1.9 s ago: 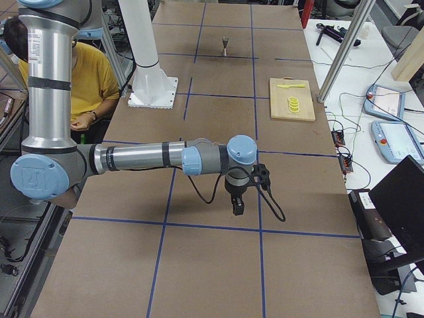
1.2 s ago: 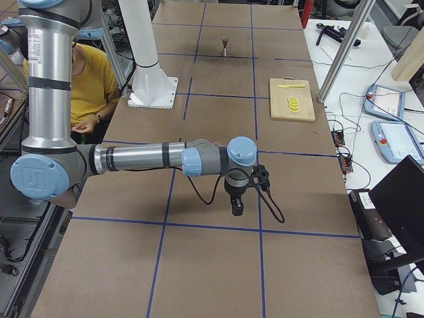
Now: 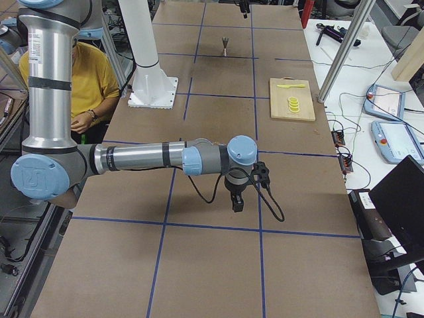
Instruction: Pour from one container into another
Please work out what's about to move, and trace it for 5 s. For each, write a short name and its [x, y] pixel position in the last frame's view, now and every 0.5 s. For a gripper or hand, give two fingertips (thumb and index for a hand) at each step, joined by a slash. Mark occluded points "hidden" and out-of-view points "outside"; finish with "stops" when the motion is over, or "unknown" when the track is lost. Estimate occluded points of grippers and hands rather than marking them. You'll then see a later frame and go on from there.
hand on the right: [72, 124]/[70, 129] [72, 122]/[70, 127] [72, 120]/[69, 126] [72, 119]/[69, 125] [72, 120]/[70, 126] [73, 123]/[71, 129] [73, 122]/[71, 129] [72, 119]/[70, 125] [72, 118]/[69, 123] stops
robot's left gripper: [247, 17]/[244, 22] [245, 19]/[242, 23] [242, 28]/[240, 34] [232, 34]/[231, 40] [227, 37]/[226, 43] [225, 38]/[225, 45] [226, 41]/[226, 48] [227, 43]/[226, 50] stops

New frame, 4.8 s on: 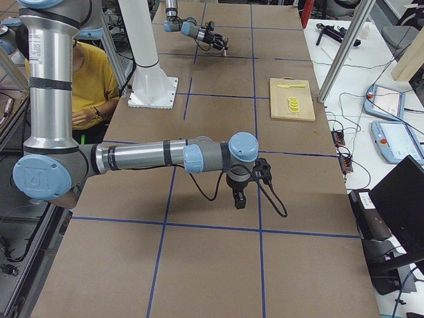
hand on the right: [72, 116]/[69, 121] [72, 113]/[68, 119] [72, 111]/[68, 117] [72, 111]/[68, 117] [73, 119]/[70, 123] [74, 124]/[72, 128] [75, 123]/[73, 128] [76, 124]/[74, 129] [76, 126]/[74, 132] [76, 129]/[74, 135] [77, 132]/[75, 138]
robot's right gripper: [232, 184]/[237, 205] [232, 184]/[237, 205] [232, 184]/[237, 205] [232, 183]/[238, 205] [232, 184]/[238, 205] [232, 183]/[238, 205] [237, 178]/[244, 199] [240, 156]/[246, 175] [230, 132]/[235, 149] [216, 122]/[219, 136] [209, 122]/[209, 136]

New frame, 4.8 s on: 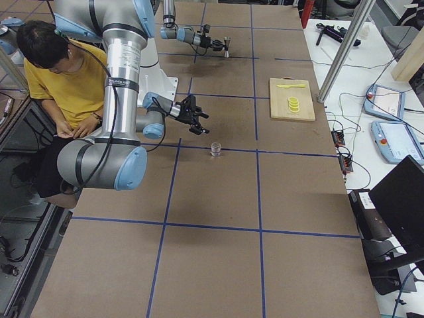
small clear glass: [216, 149] [216, 149] [216, 149] [216, 149] [216, 149] [216, 149] [219, 142] [222, 135] [225, 117] [227, 90] [227, 73]
green-handled reacher tool: hidden hidden [82, 169] [82, 169] [82, 169] hidden hidden [95, 164] [94, 164] stops
hand on the left: [72, 133]/[70, 137] [72, 137]/[70, 141] [73, 141]/[70, 145] [74, 142]/[71, 147] [77, 143]/[73, 147] [81, 144]/[77, 148] [76, 137]/[73, 144] [71, 130]/[68, 139] [67, 127]/[65, 138] [64, 128]/[64, 138] [61, 130]/[62, 140]
hand on the right: [76, 131]/[74, 137] [80, 134]/[78, 140] [84, 137]/[82, 144] [86, 138]/[85, 145] [86, 138]/[85, 144] [81, 142]/[79, 148] [80, 142]/[79, 149] [80, 142]/[79, 150] [78, 144]/[78, 152] [74, 148]/[76, 155] [72, 150]/[75, 156]
robot's right gripper: [209, 119]/[210, 132] [210, 133]/[209, 148] [211, 140]/[209, 154] [211, 142]/[210, 156] [215, 143]/[214, 156] [218, 142]/[217, 155] [220, 147]/[219, 155] [224, 140]/[224, 147] [229, 114]/[229, 120] [230, 88]/[231, 93] [228, 70]/[230, 74]

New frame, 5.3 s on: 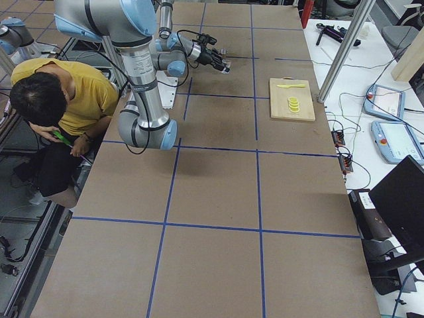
steel jigger: [223, 58] [226, 64] [229, 70] [231, 74] stops
small clear glass: [226, 67] [230, 65] [234, 63] [237, 62] stops
green-handled reacher tool: [90, 162] [85, 166] [81, 170] [79, 171] [80, 168] [81, 163] [82, 158] [83, 157] [83, 159] [65, 165] [46, 170]
hand on the left: [59, 131]/[60, 141] [60, 132]/[59, 142] [62, 133]/[59, 144] [62, 134]/[58, 145] [63, 134]/[59, 145] [66, 128]/[62, 138] [70, 122]/[66, 130] [72, 122]/[67, 129] [72, 124]/[68, 132] [70, 123]/[67, 130] [69, 121]/[66, 128]
hand on the right: [72, 150]/[75, 156] [70, 152]/[72, 159] [69, 153]/[70, 162] [69, 155]/[70, 164] [70, 154]/[71, 163] [71, 141]/[71, 151] [72, 129]/[70, 138] [74, 126]/[72, 134] [75, 127]/[75, 134] [73, 126]/[74, 133] [71, 126]/[72, 132]
robot's left gripper: [223, 64]/[223, 66] [228, 71]/[227, 73] [231, 75]/[230, 77] [232, 79]/[231, 81] stops
robot's right gripper: [227, 68]/[229, 71] [231, 67]/[234, 69] [236, 66]/[239, 69] [236, 65]/[240, 67] [236, 64]/[240, 66] [238, 64]/[242, 65] stops

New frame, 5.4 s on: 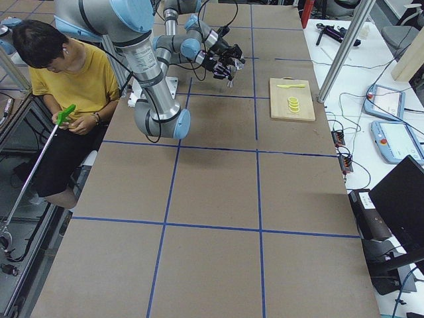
steel jigger: [231, 76] [231, 76] [231, 76] [231, 76] [231, 76] [231, 76] [232, 69] [234, 61] [233, 51] [233, 41] [232, 34]
small clear glass: [238, 64] [238, 64] [238, 63] [238, 63] [237, 62] [236, 61] [236, 69] [236, 80] [234, 98] [233, 116] [233, 125]
green-handled reacher tool: [31, 175] [47, 176] [59, 177] [61, 176] [64, 176] [72, 173] [65, 176] [55, 180] [60, 179] [66, 178] [65, 180]
hand on the right: [70, 125]/[70, 131] [72, 126]/[71, 131] [72, 127]/[71, 133] [68, 129]/[69, 136] [64, 131]/[67, 139] [78, 138]/[79, 144] [82, 139]/[84, 145] stops
robot's left gripper: [232, 81]/[231, 83] [232, 81]/[231, 83] [232, 81]/[231, 83] [232, 81]/[231, 83] [232, 81]/[231, 83] [232, 80]/[231, 82] [234, 76]/[233, 78] [234, 67]/[233, 69] [233, 58]/[231, 59] [233, 45]/[232, 47] [232, 37]/[231, 38]
robot's right gripper: [239, 67]/[245, 64] [238, 67]/[244, 64] [238, 67]/[244, 63] [238, 68]/[244, 63] [237, 67]/[243, 62] [236, 64]/[241, 62] [235, 65]/[240, 67] [236, 81]/[238, 85] [236, 103]/[237, 108] [233, 120]/[235, 126] [233, 126]/[234, 132]

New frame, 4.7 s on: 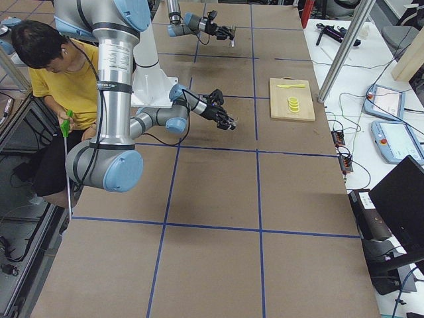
green-handled reacher tool: [68, 178] [63, 182] [60, 186] [60, 187] [46, 191] [50, 190] [58, 188] [58, 189] [61, 187] [66, 184] [71, 182]
hand on the left: [72, 121]/[71, 129] [70, 123]/[69, 131] [68, 125]/[67, 133] [68, 126]/[67, 134] [64, 133]/[62, 140] [66, 135]/[64, 143] [69, 136]/[67, 144] [70, 138]/[68, 144] [70, 136]/[69, 143] [71, 134]/[70, 142] [71, 132]/[72, 140]
robot's left gripper: [233, 40]/[232, 42] [231, 36]/[231, 37] [231, 35]/[230, 37] [230, 37]/[229, 38] [229, 39]/[229, 40] [229, 40]/[228, 41] [228, 41]/[228, 43] [228, 42]/[227, 44] [228, 41]/[226, 45] [225, 39]/[221, 45] [217, 33]/[211, 38]

